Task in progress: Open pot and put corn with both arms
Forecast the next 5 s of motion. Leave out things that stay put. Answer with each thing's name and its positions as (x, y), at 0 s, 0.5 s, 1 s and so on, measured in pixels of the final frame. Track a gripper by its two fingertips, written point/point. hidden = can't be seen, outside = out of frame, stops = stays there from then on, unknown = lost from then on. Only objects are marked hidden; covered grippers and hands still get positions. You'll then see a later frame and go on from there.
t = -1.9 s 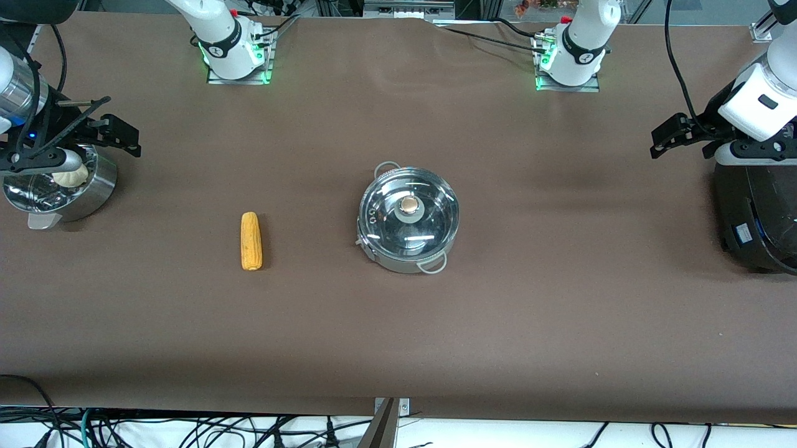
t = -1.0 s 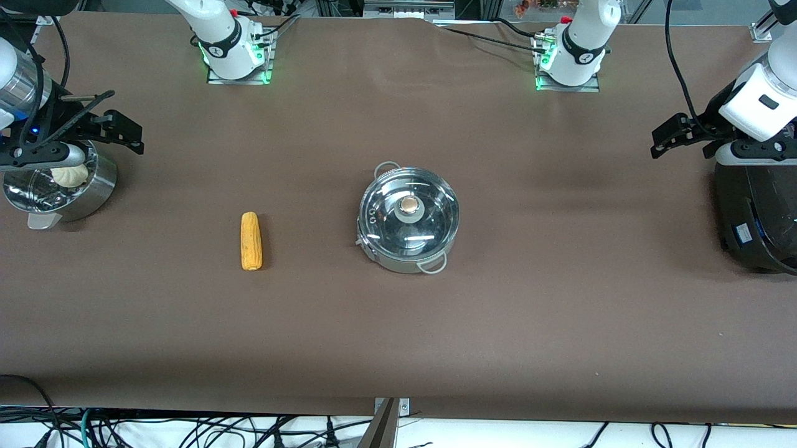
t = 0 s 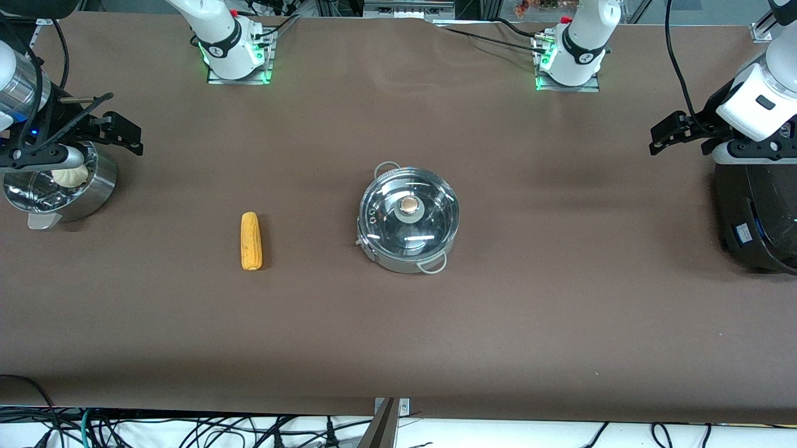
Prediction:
robot's left gripper: (653, 150)/(701, 150) (652, 150)/(701, 150) (631, 148)/(679, 150) (557, 170)/(603, 181) (448, 194)/(489, 199) (416, 209)/(455, 210) (396, 206)/(434, 209) (391, 207)/(428, 210) (392, 207)/(427, 210) (398, 208)/(419, 210) (398, 207)/(418, 209)
robot's right gripper: (89, 154)/(139, 151) (92, 154)/(142, 151) (92, 154)/(142, 151) (91, 154)/(142, 151) (91, 154)/(142, 151) (91, 154)/(142, 151) (87, 163)/(138, 160) (84, 171)/(135, 168) (113, 195)/(159, 193) (161, 223)/(202, 219) (191, 232)/(229, 228)

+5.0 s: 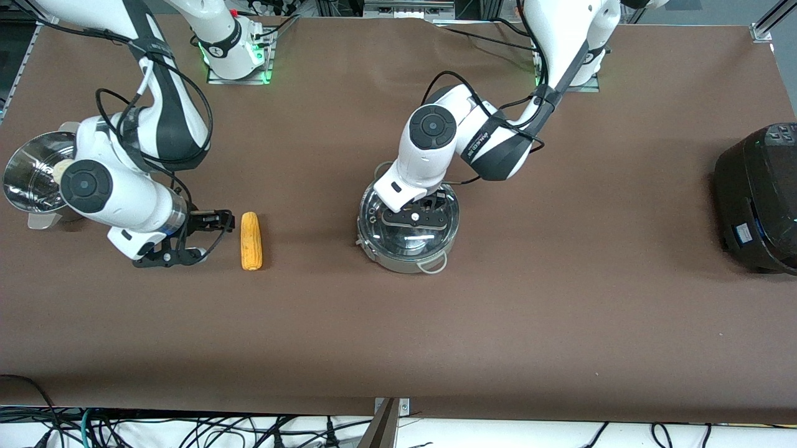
yellow corn cob: (250, 241) (250, 241) (250, 241) (250, 241) (251, 242) (250, 246) (306, 227) (361, 208) (394, 210) (405, 216) (409, 220)
glass lid with knob: (408, 213) (410, 212) (423, 210) (468, 210) (544, 207) (633, 217) (618, 227) (602, 237) (592, 232) stops
robot's left gripper: (398, 207)/(418, 209) (398, 207)/(418, 207) (411, 202)/(433, 200) (455, 206)/(478, 201) (535, 200)/(560, 202) (630, 209)/(653, 218) (623, 227)/(643, 234) (598, 232)/(616, 237) (590, 228)/(608, 231) (585, 227)/(603, 231) (582, 227)/(614, 233)
robot's right gripper: (190, 232)/(228, 228) (214, 235)/(249, 231) (227, 241)/(258, 238) (236, 239)/(259, 237) (243, 238)/(255, 237) (241, 244)/(250, 243) (278, 227)/(289, 225) (353, 199)/(363, 199) (395, 202)/(405, 203) (399, 202)/(413, 203) (389, 200)/(422, 203)

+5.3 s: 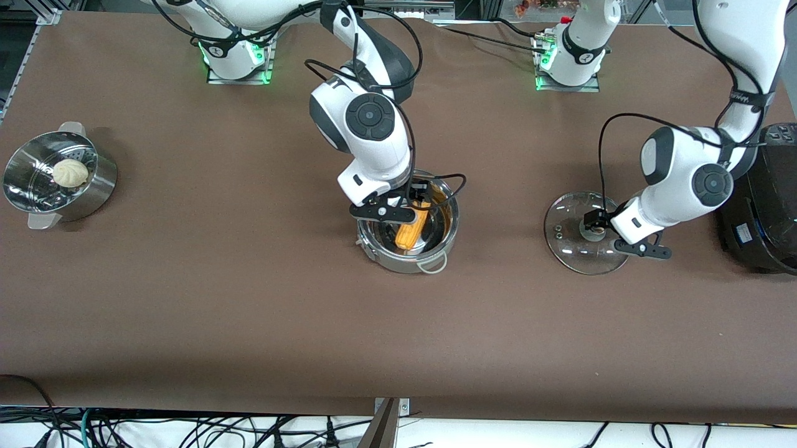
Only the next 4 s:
robot's left gripper: (589, 226)/(622, 232) (628, 198)/(670, 205) (641, 157)/(690, 163) (653, 133)/(707, 139) (667, 133)/(719, 136) (654, 137)/(705, 140) (654, 141)/(703, 139) (662, 150)/(711, 148) (665, 152)/(715, 150)
robot's right gripper: (379, 199)/(417, 203) (321, 217)/(362, 217) (222, 205)/(268, 201) (141, 174)/(187, 170) (98, 140)/(148, 135) (92, 112)/(143, 106) stops

